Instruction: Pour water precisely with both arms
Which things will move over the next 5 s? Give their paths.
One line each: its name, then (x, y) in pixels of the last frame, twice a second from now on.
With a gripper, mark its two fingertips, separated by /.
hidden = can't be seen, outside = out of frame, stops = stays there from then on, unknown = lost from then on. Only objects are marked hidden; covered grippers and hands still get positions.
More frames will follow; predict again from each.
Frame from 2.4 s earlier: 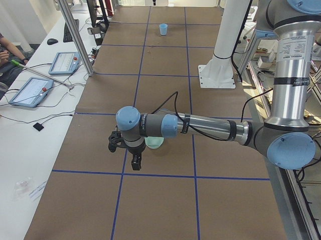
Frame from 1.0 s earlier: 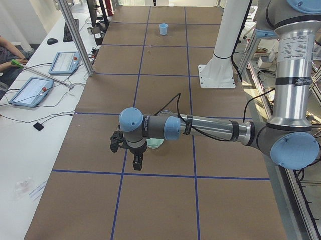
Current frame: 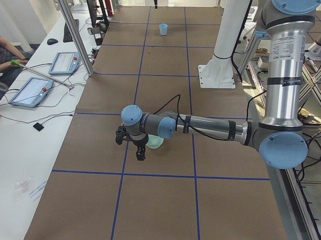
pale green bowl: (154, 142) (154, 142) (154, 142) (154, 142) hidden hidden (160, 71) (161, 72) stops
robot's left gripper: (144, 158)/(146, 142) (148, 156)/(149, 142) (151, 156)/(153, 143) (153, 152)/(154, 147) (151, 131)/(151, 130) (155, 97)/(155, 96) (161, 79)/(161, 79) (163, 76)/(163, 76) (164, 77)/(164, 76) (164, 78)/(164, 75) (160, 73)/(159, 66)

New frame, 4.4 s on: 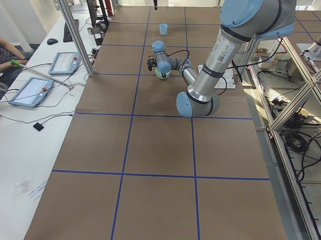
robot's left gripper: (165, 77)/(164, 75) (161, 74)/(160, 67) (157, 72)/(155, 64) (156, 73)/(155, 65) stops
robot's right gripper: (156, 10)/(155, 6) (157, 10)/(156, 7) (163, 17)/(160, 14) (168, 19)/(164, 16) (170, 23)/(165, 20) (170, 25)/(165, 22) (170, 27)/(164, 24) (168, 29)/(163, 26) (166, 31)/(161, 27) stops

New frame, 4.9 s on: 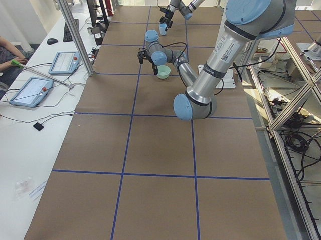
light blue cup: (163, 29) (160, 30) (157, 30) (154, 30) (152, 36) (155, 44) (159, 52) (162, 55) (163, 56) stops
robot's left gripper: (156, 75)/(154, 67) (156, 75)/(154, 67) (155, 73)/(153, 65) (151, 73)/(149, 65) (143, 83)/(142, 75) (139, 89)/(139, 81) (135, 98)/(136, 90) (130, 111)/(132, 102) (129, 113)/(132, 104) stops
robot's right gripper: (166, 31)/(160, 28) (165, 31)/(160, 28) (163, 31)/(159, 29) (157, 33)/(152, 30) (155, 43)/(150, 39) (163, 53)/(158, 49) (166, 59)/(160, 54) (167, 61)/(161, 56) (170, 61)/(163, 56) (171, 60)/(164, 55) (171, 59)/(165, 54)

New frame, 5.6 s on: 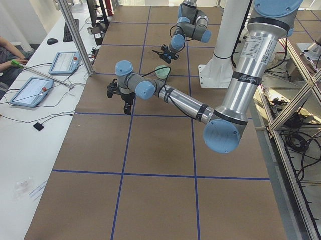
light blue cup: (167, 55) (166, 49) (162, 41) (156, 33) (152, 27) (150, 22) (151, 23) (153, 26) (155, 29) stops
robot's right gripper: (171, 58)/(165, 53) (172, 52)/(166, 46) (166, 47)/(162, 41) (157, 38)/(155, 32) (152, 29)/(151, 24) (149, 24)/(149, 21) (151, 25)/(150, 22) (153, 27)/(152, 24) (156, 30)/(154, 28) stops

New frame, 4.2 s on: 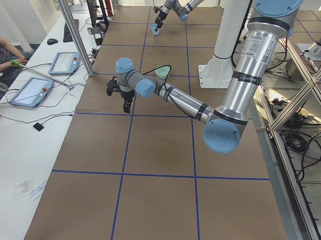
robot's left gripper: (128, 113)/(131, 102) (128, 113)/(131, 102) (128, 113)/(131, 102) (129, 112)/(131, 101) (136, 100)/(137, 90) (153, 85)/(153, 76) (162, 78)/(163, 70) (163, 79)/(164, 72) (164, 79)/(164, 74) (164, 80)/(164, 75) (164, 77)/(164, 77)
robot's right gripper: (156, 31)/(154, 28) (157, 31)/(155, 27) (159, 28)/(156, 24) (161, 24)/(158, 20) (160, 18)/(158, 14) (156, 12)/(154, 7) (153, 7)/(151, 2) stops

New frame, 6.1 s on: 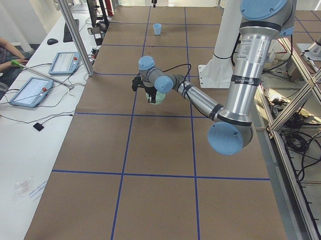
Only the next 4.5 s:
pale green bowl: (156, 97) (155, 128) (154, 135) (154, 139) stops
robot's left gripper: (154, 111)/(154, 111) (153, 136)/(153, 135) (151, 143)/(151, 143) (150, 147)/(152, 143) (143, 150)/(147, 137) (132, 159)/(137, 144) (133, 170)/(137, 152) (133, 166)/(135, 149) stops

